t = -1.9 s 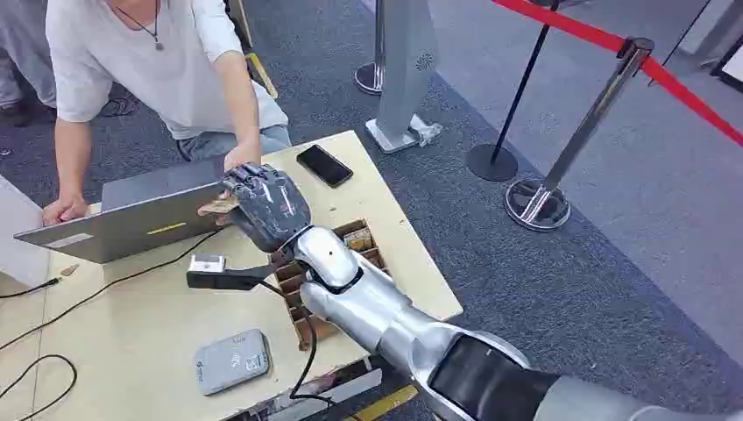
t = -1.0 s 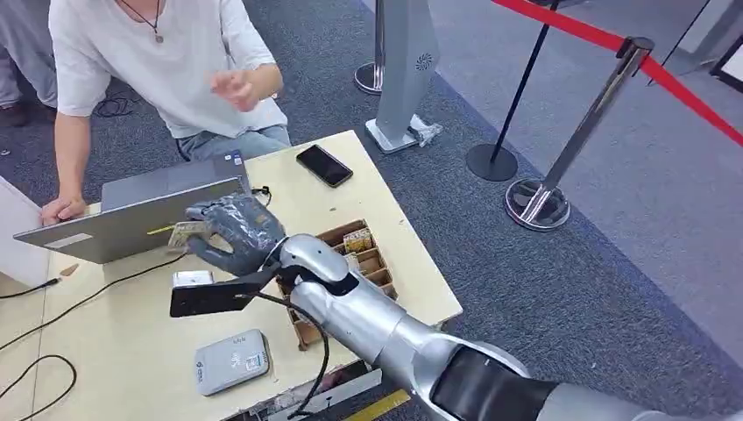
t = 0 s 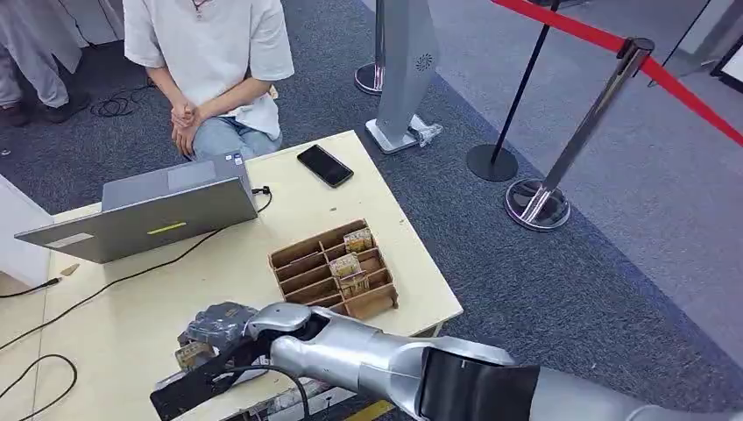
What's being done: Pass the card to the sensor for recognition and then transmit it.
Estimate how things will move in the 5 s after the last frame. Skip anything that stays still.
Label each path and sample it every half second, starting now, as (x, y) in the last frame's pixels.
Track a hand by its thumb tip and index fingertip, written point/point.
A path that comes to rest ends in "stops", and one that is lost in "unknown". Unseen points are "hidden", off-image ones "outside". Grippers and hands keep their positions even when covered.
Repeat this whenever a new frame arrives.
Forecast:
small yellow printed card: (195, 355) (209, 355) (211, 352) (212, 352) (213, 352) (215, 352) (217, 352) (212, 346) (198, 330) (183, 315) (170, 271)
grey five-fingered robot hand: (200, 358)/(181, 341) (214, 358)/(195, 341) (216, 356)/(196, 337) (217, 355)/(197, 337) (218, 355)/(198, 336) (220, 355)/(201, 336) (222, 355)/(204, 336) (217, 349)/(200, 330) (201, 335)/(186, 314) (185, 320)/(171, 299) (172, 276)/(164, 249)
human hand on the left: (186, 112)/(192, 124) (186, 110)/(192, 123) (187, 112)/(193, 126) (193, 112)/(199, 126) (199, 114)/(205, 127) (208, 116)/(214, 129) (216, 117)/(222, 131) (219, 119)/(225, 133) (215, 120)/(220, 134) (211, 121)/(215, 136) (219, 129)/(221, 144)
human hand on the right: (179, 121)/(175, 143) (179, 121)/(175, 143) (180, 121)/(175, 143) (184, 122)/(179, 145) (189, 124)/(184, 145) (195, 125)/(191, 145) (202, 126)/(198, 145) (208, 127)/(205, 146) (213, 128)/(213, 147) (217, 129)/(221, 149) (201, 87)/(194, 123)

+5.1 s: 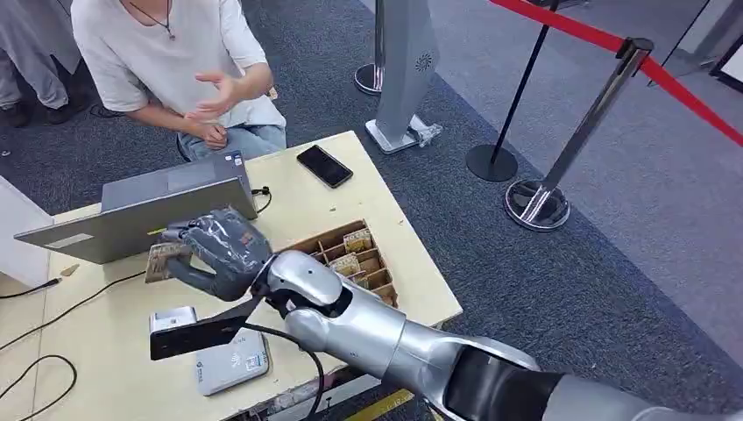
small yellow printed card: (167, 261) (204, 194) (215, 191) (234, 164) (237, 137) (208, 134) (206, 137) (206, 130) (215, 125) (222, 123) (228, 120)
grey five-fingered robot hand: (169, 265)/(163, 237) (212, 204)/(204, 185) (225, 203)/(216, 183) (222, 213)/(208, 166) (210, 226)/(198, 148) (199, 231)/(201, 147) (205, 241)/(214, 160) (235, 262)/(241, 179) (247, 276)/(247, 190) (273, 284)/(260, 208) (303, 292)/(277, 227)
human hand on the left: (222, 131)/(223, 145) outside (217, 143)/(221, 156) (214, 145)/(218, 158) (210, 147)/(214, 159) (206, 147)/(210, 158) (207, 145)/(213, 156) (210, 140)/(216, 153) (217, 136)/(221, 149) (221, 132)/(224, 146) (224, 129)/(226, 144)
human hand on the right: (196, 77)/(187, 116) (199, 135)/(199, 177) (212, 160)/(201, 189) (232, 152)/(227, 167) (235, 132)/(239, 140) (203, 128)/(208, 140) (205, 132)/(210, 143) (211, 130)/(212, 143) (221, 124)/(217, 140) (226, 121)/(221, 136) (229, 118)/(225, 132)

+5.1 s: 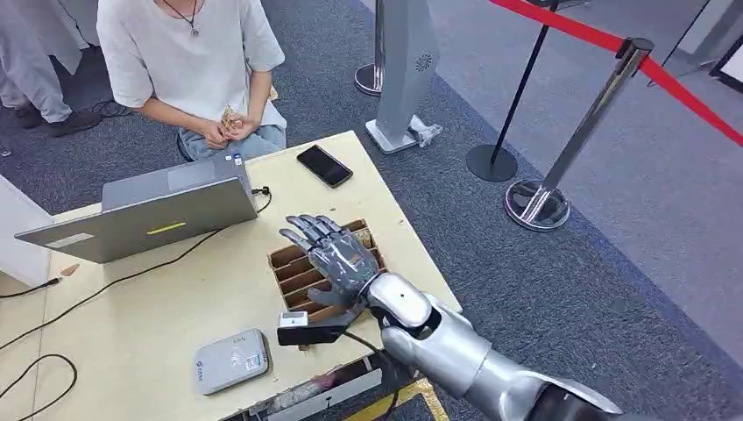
grey five-fingered robot hand: (309, 293)/(280, 231) (322, 290)/(290, 230) (325, 284)/(294, 224) (322, 276)/(297, 229) (318, 268)/(304, 240) (316, 270)/(301, 242) (313, 269)/(293, 241) (308, 267)/(292, 243) (306, 266)/(291, 245) (301, 264)/(287, 245) (283, 246)/(270, 228)

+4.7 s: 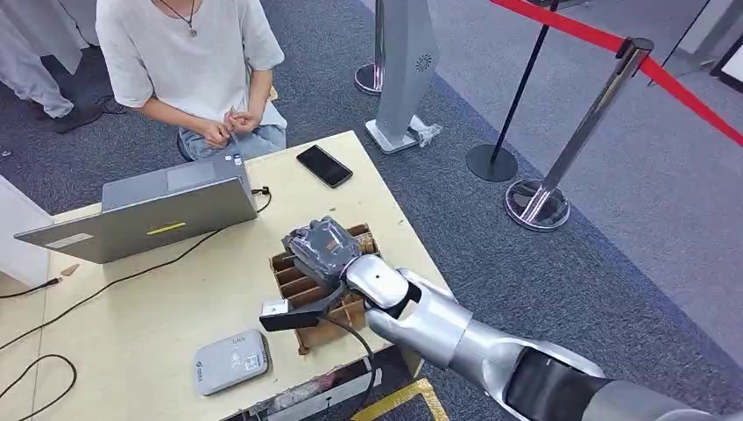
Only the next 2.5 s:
small yellow printed card: hidden hidden hidden (210, 174) (184, 164) (198, 91)
grey five-fingered robot hand: (298, 263)/(284, 244) (273, 235)/(261, 216) (249, 207)/(237, 189) (222, 187)/(211, 168) (203, 194)/(179, 168) (179, 227)/(156, 155)
human hand on the right: (232, 112)/(226, 123) (235, 130)/(223, 150) (238, 148)/(220, 176) (225, 158)/(199, 179) (182, 154)/(165, 138) (193, 87)/(185, 86)

